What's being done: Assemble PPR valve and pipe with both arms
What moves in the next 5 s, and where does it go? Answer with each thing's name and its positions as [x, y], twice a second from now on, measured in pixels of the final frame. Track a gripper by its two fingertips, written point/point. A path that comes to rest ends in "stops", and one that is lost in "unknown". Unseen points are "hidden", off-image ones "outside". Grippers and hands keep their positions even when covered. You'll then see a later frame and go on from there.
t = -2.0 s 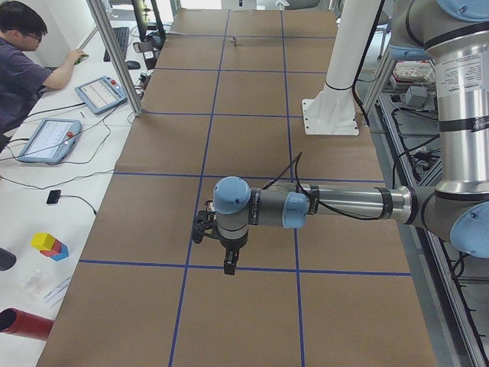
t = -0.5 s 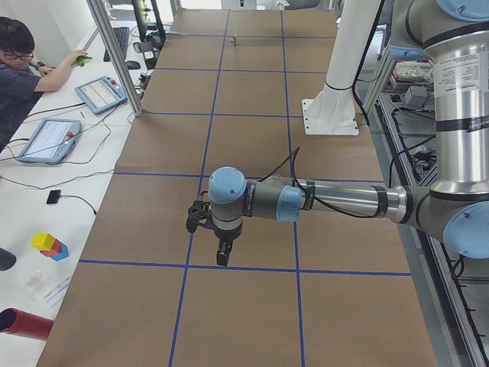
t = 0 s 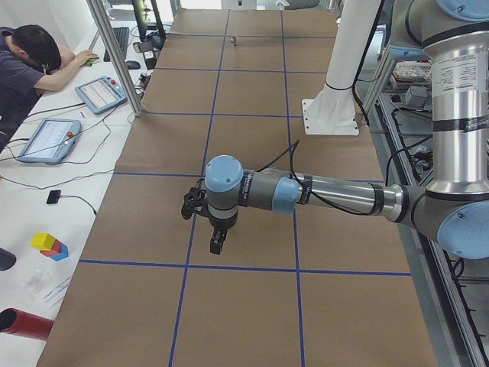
white PPR valve: hidden hidden [219, 212] [219, 212] [219, 212] [219, 212] [219, 212] [219, 212] [219, 212] [217, 189] [215, 163]
robot's left gripper: [218, 250]/[227, 224] [215, 244]/[224, 219] [208, 230]/[216, 206] [214, 208]/[219, 186] [216, 203]/[221, 184] [215, 213]/[221, 195] [214, 216]/[219, 197] [214, 216]/[219, 200] [214, 215]/[219, 201] [216, 210]/[218, 202] [206, 179]/[209, 171]

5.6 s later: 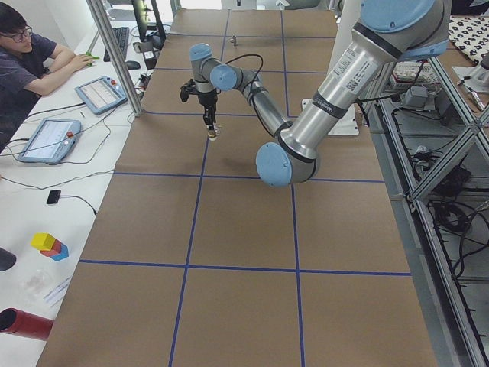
white PPR valve: [213, 131] [217, 122] [221, 112] [224, 105] stops
robot's left gripper: [212, 129]/[214, 124] [216, 107]/[218, 103] [222, 103]/[224, 98] [224, 104]/[226, 100] [225, 106]/[228, 101] [226, 106]/[228, 102] [226, 107]/[229, 102] [225, 105]/[230, 95] [224, 94]/[228, 82] [220, 103]/[225, 89] [218, 106]/[224, 93]
robot's right gripper: [239, 5]/[238, 1] [239, 6]/[238, 2] [239, 7]/[238, 2] [238, 6]/[238, 2] [238, 7]/[238, 2] [238, 7]/[238, 2] [238, 7]/[238, 3] [238, 7]/[237, 2] [237, 9]/[236, 3] [235, 22]/[232, 16] [235, 32]/[232, 26]

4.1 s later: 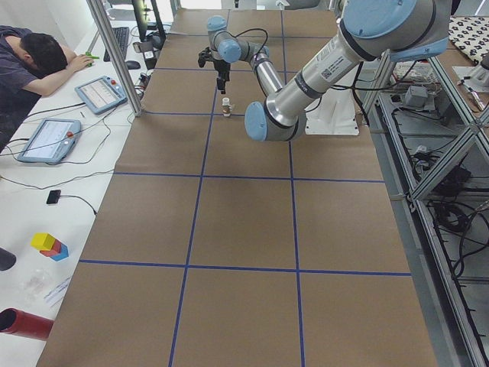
small metal pipe fitting: hidden hidden hidden hidden hidden hidden hidden hidden hidden [209, 56] [215, 69]
robot's left gripper: [224, 94]/[228, 82] [219, 104]/[225, 91] [218, 107]/[224, 94] [219, 109]/[224, 96] [219, 109]/[224, 96] [219, 108]/[224, 95] [219, 108]/[225, 95] [220, 110]/[226, 96] [212, 132]/[221, 118] [204, 167]/[217, 152] [207, 181]/[220, 165]
robot's right gripper: [237, 10]/[235, 5] [235, 25]/[232, 18] [235, 33]/[232, 27] [234, 38]/[231, 32] [235, 40]/[232, 34] [235, 41]/[233, 36] [235, 41]/[234, 39] [229, 37]/[228, 35] [211, 30]/[210, 28] [210, 56]/[211, 53] [221, 83]/[222, 79]

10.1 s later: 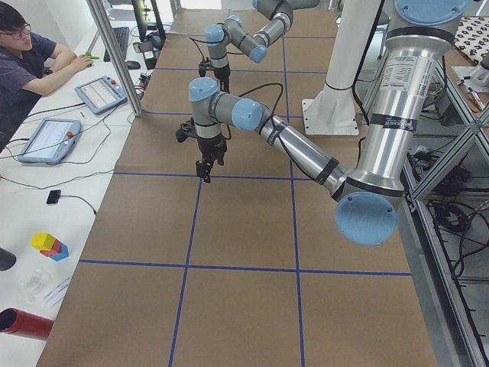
robot's left gripper: [208, 182]/[220, 166] [208, 181]/[220, 166] [208, 181]/[220, 165] [208, 181]/[221, 165] [208, 181]/[221, 165] [208, 178]/[221, 161] [205, 194]/[218, 176] [206, 234]/[219, 211] [218, 255]/[229, 230] [223, 266]/[233, 240] [225, 275]/[233, 249]
robot's right gripper: [225, 98]/[225, 94] [225, 98]/[225, 94] [225, 98]/[225, 94] [225, 99]/[226, 93] [223, 98]/[225, 90] [215, 71]/[218, 61] [220, 33]/[220, 24] [225, 11]/[222, 3] [234, 4]/outside [238, 4]/outside [240, 4]/outside

